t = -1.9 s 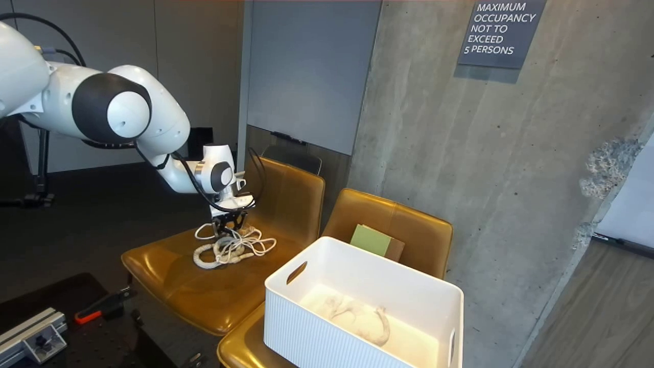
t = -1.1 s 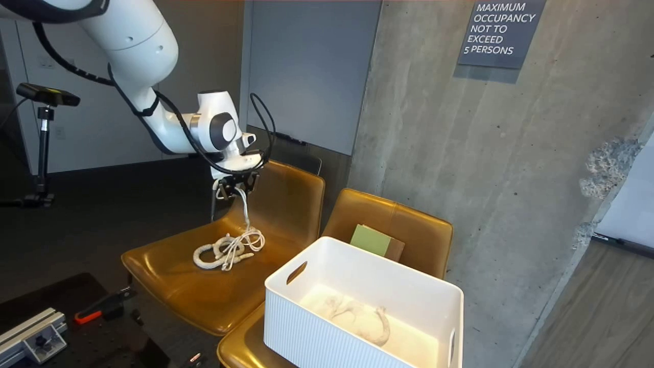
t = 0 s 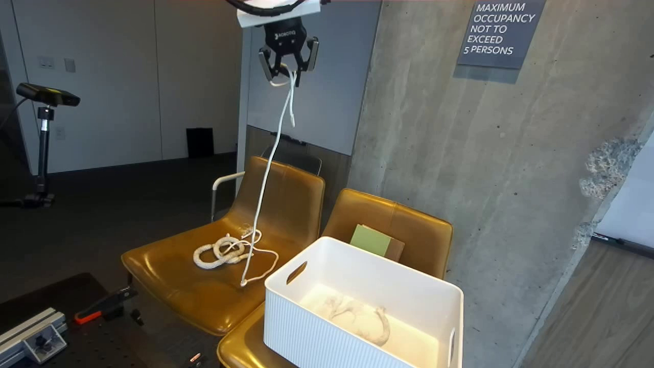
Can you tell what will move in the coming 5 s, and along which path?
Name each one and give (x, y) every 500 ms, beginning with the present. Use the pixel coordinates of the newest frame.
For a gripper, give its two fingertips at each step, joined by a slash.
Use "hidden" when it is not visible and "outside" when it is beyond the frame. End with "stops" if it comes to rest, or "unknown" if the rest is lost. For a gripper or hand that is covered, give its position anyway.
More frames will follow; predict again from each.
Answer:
long thin white rope: (268, 188) (315, 158) (336, 153) (367, 175) (375, 213) (365, 257) (353, 288) (344, 303) stops
gripper: (299, 88)/(299, 88) (347, 7)/(347, 7) (399, 7)/(399, 7) (453, 33)/(453, 33) (440, 117)/(440, 117) (420, 206)/(420, 206) (417, 243)/(405, 243) (390, 223)/(364, 234) (322, 224)/(297, 241) (270, 210)/(246, 228) (290, 223)/(267, 240)

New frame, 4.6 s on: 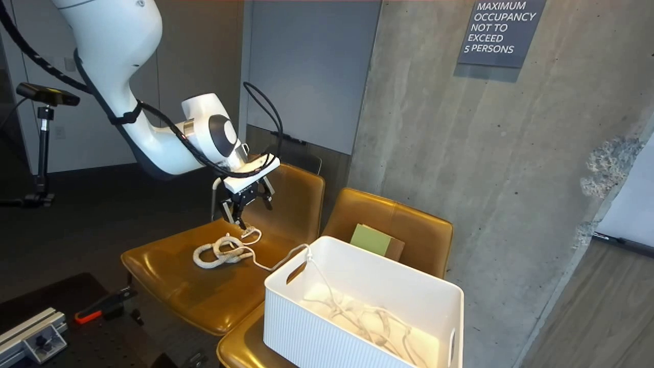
long thin white rope: (344, 303) (344, 303) (344, 302) (344, 301) (344, 300) (352, 283) (376, 249) (391, 247) (385, 290) (375, 318) (371, 324)
gripper: (270, 209)/(246, 227) (294, 233)/(269, 249) (288, 263)/(265, 276) (280, 268)/(272, 273) (286, 248)/(285, 249) (323, 196)/(322, 196) (380, 131)/(378, 132) (421, 117)/(419, 118) (408, 220)/(406, 220) (384, 233)/(366, 233) (326, 221)/(294, 229)

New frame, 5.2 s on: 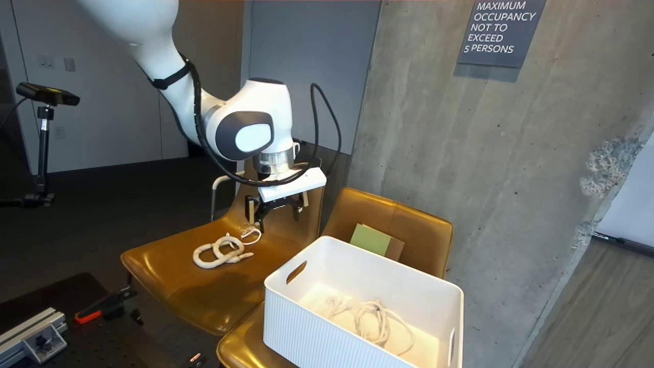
gripper: (296, 219)/(265, 230) (248, 221)/(219, 234) (235, 240)/(209, 253) (221, 267)/(195, 280) (220, 261)/(195, 274) (217, 247)/(194, 262) (219, 235)/(198, 250) (235, 229)/(215, 243) (230, 252)/(209, 266) (229, 253)/(209, 267) (233, 263)/(224, 269)

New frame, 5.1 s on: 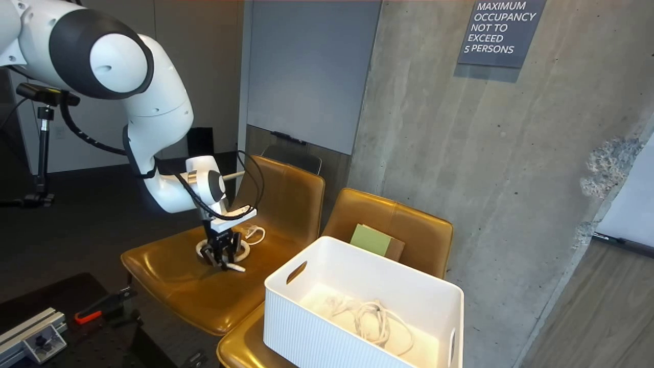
thick white rope: (224, 252) (248, 246) (264, 233) (303, 203) (335, 149) (364, 123) (408, 158) (419, 216) (402, 256) (390, 313) (387, 324)
gripper: (234, 264)/(227, 269) (260, 256)/(257, 258) (296, 212)/(293, 214) (321, 154)/(317, 156) (358, 70)/(353, 73) outside (459, 39)/(451, 42) (466, 127)/(459, 129) (433, 167)/(427, 168) (427, 182)/(402, 188) (339, 204)/(307, 214)

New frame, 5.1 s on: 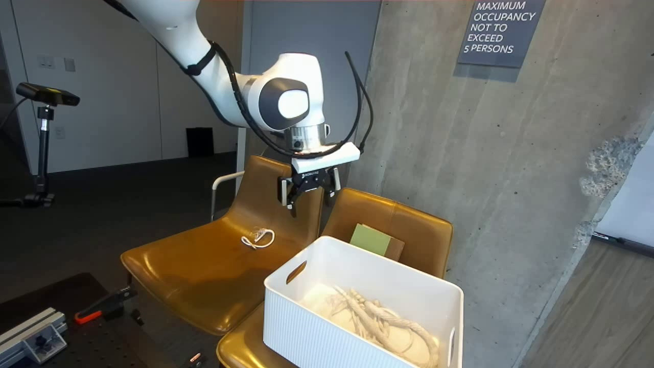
short thin white rope: (259, 239) (259, 239) (259, 239) (259, 239) (259, 239) (259, 239) (259, 240) (265, 241) (283, 239) (294, 224) (310, 209)
gripper: (329, 205)/(297, 215) (278, 201)/(250, 211) (273, 211)/(250, 221) (263, 225)/(242, 236) (255, 226)/(236, 236) (258, 232)/(239, 242) (260, 241)/(244, 249) (264, 244)/(259, 247) (289, 242)/(288, 243) (309, 211)/(308, 212) (321, 186)/(320, 186)

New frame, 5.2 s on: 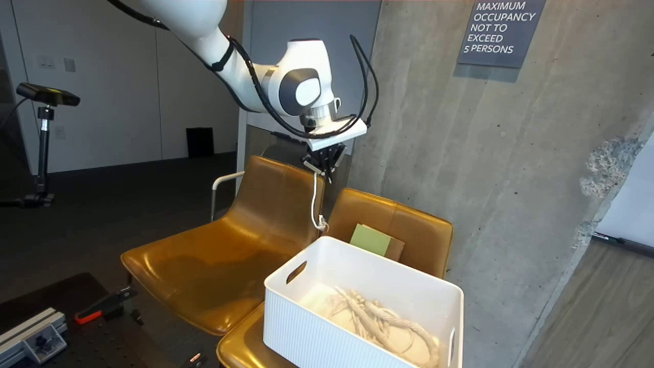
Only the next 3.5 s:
short thin white rope: (320, 204) (353, 227) (386, 250) (383, 260) (360, 273) (350, 314) stops
gripper: (330, 180)/(328, 180) (364, 169)/(361, 169) (417, 192)/(413, 193) (399, 210)/(395, 211) (385, 205)/(367, 208) (335, 240)/(294, 243) (298, 264)/(253, 265) (298, 263)/(254, 264)

